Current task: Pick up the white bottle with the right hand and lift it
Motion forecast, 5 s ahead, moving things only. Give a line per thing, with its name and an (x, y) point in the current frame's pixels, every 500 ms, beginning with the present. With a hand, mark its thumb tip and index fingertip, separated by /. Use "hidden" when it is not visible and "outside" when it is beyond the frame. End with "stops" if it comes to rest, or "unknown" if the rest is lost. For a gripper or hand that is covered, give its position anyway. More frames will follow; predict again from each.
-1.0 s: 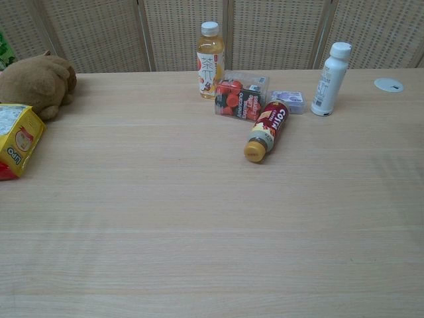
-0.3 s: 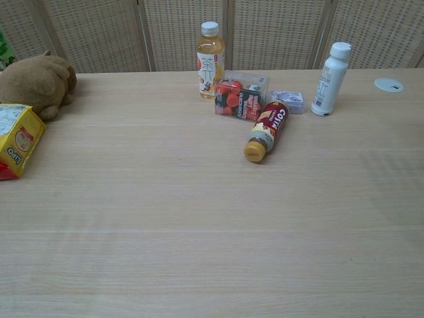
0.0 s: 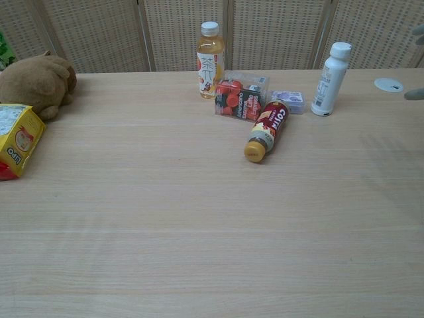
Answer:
white plastic bottle: (331, 80) (331, 80) (331, 80) (330, 80) (331, 81) (329, 89) (319, 126) (327, 136) (330, 136) (327, 136) (331, 136)
right robot hand: (405, 96)/(413, 31) (373, 91)/(390, 45) (347, 89)/(362, 49) (330, 93)/(346, 53) (326, 100)/(342, 59) (330, 103)/(344, 61) (336, 108)/(346, 65) (340, 118)/(345, 70) (325, 129)/(335, 79) (307, 127)/(317, 77) (315, 142)/(325, 91)

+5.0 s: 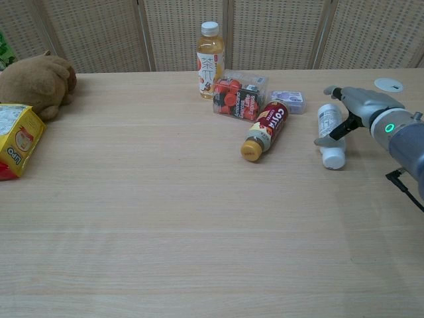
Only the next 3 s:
white plastic bottle: (331, 136) (343, 135) (348, 135) (340, 133) (340, 117) (347, 61) (361, 2)
right robot hand: (315, 142)/(325, 91) (331, 151)/(337, 98) (337, 151)/(339, 101) (331, 148)/(333, 114) (331, 131)/(334, 100) (333, 74)/(339, 46) (335, 3)/(341, 0)

